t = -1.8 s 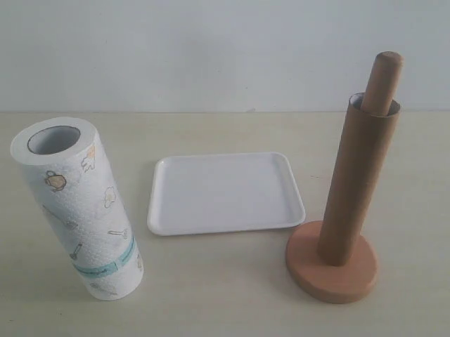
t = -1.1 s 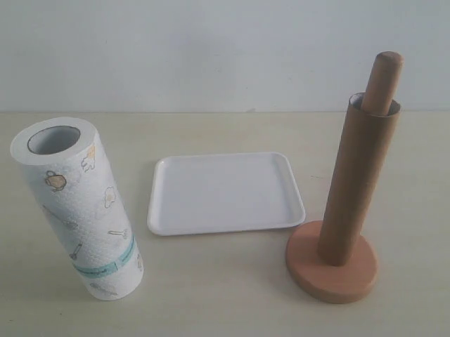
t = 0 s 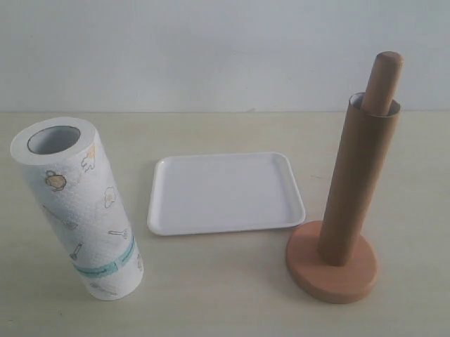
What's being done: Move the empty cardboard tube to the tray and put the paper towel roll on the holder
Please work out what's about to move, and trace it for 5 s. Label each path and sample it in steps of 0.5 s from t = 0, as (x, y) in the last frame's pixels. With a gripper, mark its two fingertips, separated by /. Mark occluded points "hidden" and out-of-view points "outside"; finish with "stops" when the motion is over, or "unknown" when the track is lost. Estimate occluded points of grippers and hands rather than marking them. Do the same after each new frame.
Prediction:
brown cardboard tube: (355, 179) (355, 179) (355, 179) (355, 179) (355, 179) (354, 180) (350, 183) (353, 182) (356, 178) (357, 165) (361, 113)
robot's right gripper: outside (434, 159)/(435, 159) (339, 230)/(397, 202) (343, 217)/(406, 179) (335, 190)/(395, 161) (317, 168)/(370, 138) (309, 186)/(346, 153) (324, 168)/(351, 150) (327, 165)/(354, 147) (328, 159)/(356, 143) (324, 104)/(352, 88)

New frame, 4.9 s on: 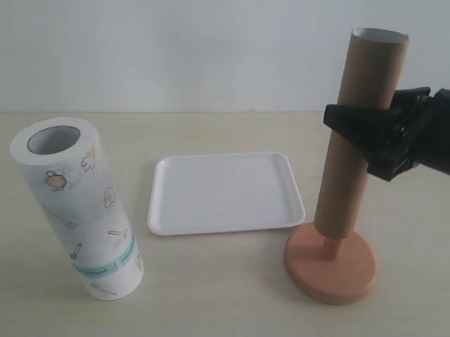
brown cardboard tube: (355, 132) (385, 35) (324, 40) (263, 45) (212, 65) (209, 58) (206, 52) hidden hidden hidden (234, 184)
robot's right gripper: (323, 115)/(349, 99) outside outside outside (168, 27)/(202, 13) (184, 44)/(217, 29) (171, 16)/outside (160, 48)/(177, 12) (206, 109)/(209, 74) (217, 182)/(214, 155) (205, 196)/(206, 169)

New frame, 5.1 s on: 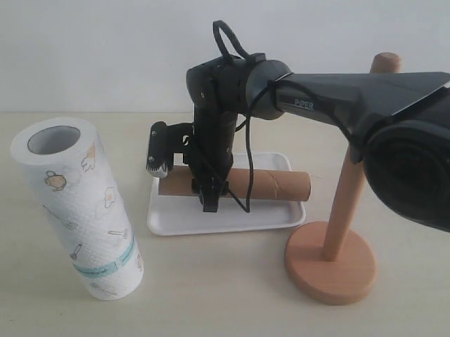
brown cardboard tube: (234, 184) (233, 182) (236, 186) (237, 192) stops
robot's right gripper: (206, 202)/(207, 176) (202, 201)/(205, 174) (201, 207)/(206, 173) (189, 164)/(196, 129) (192, 107)/(192, 107) (215, 45)/(215, 45) outside outside outside outside outside

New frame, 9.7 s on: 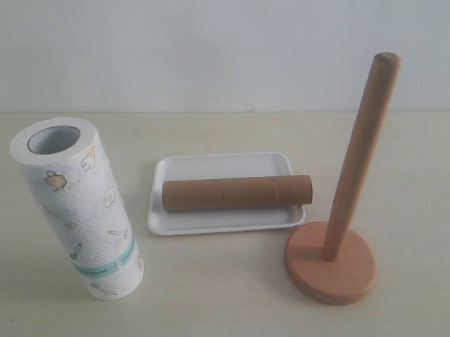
robot's left gripper: outside outside outside (2, 223)/(14, 233) outside/(31, 239) outside/(31, 241) outside/(59, 226) (36, 185)/(92, 221) (61, 162)/(112, 196) (79, 148)/(127, 180) (88, 155)/(132, 188)

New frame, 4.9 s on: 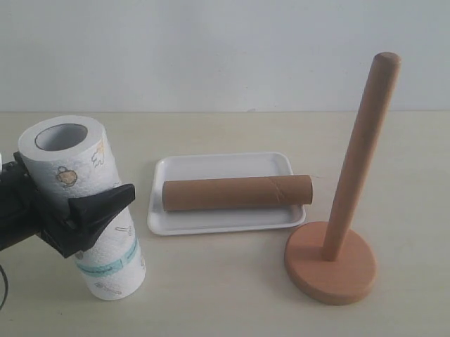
white printed paper towel roll: (86, 206) (86, 206) (62, 142) (39, 32) (134, 19) (227, 12) (317, 8) (408, 4) (401, 7) (395, 10) (370, 25)
robot's left gripper: (87, 154)/(132, 189) (92, 159)/(126, 181) (61, 94)/(100, 127) outside outside outside outside outside outside outside outside

